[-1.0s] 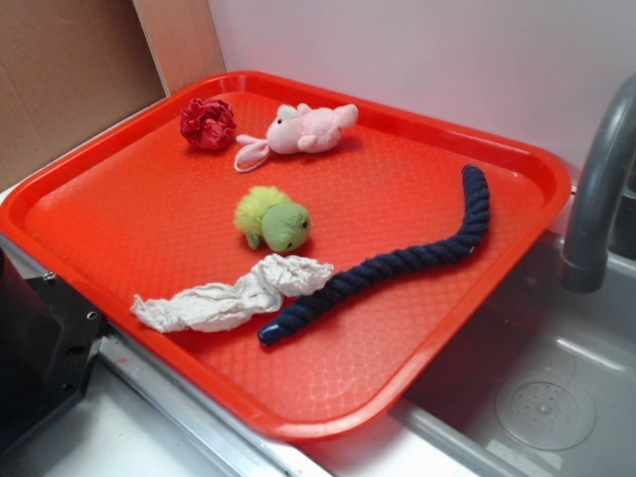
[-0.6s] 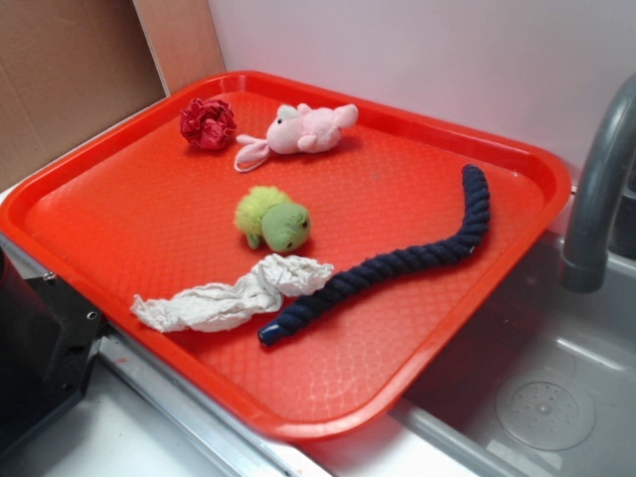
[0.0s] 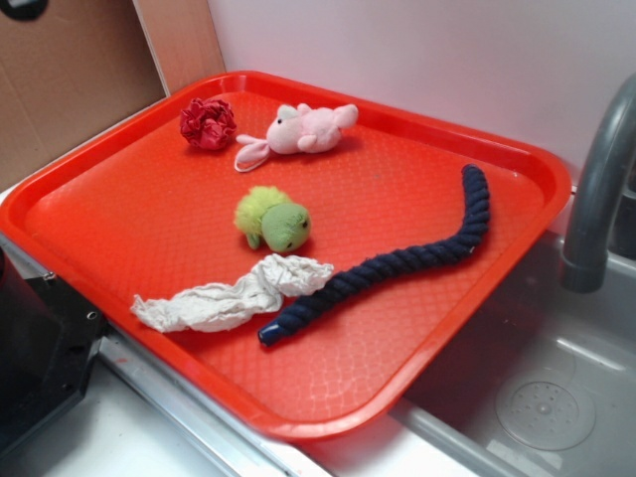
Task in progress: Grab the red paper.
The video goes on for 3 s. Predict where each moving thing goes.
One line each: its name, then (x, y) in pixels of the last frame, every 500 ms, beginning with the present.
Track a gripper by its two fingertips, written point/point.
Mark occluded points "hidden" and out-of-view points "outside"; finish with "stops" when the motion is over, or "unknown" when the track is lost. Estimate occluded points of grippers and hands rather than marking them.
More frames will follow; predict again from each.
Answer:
crumpled red paper: (208, 124) (208, 124) (208, 124) (208, 124) (212, 122) (206, 116) (189, 91)
robot's right gripper: outside/(37, 11) (86, 23)/(108, 59) (143, 49)/(158, 89) (187, 96)/(192, 136) (211, 121)/(208, 153) (216, 129)/(211, 150) (177, 94)/(190, 109)

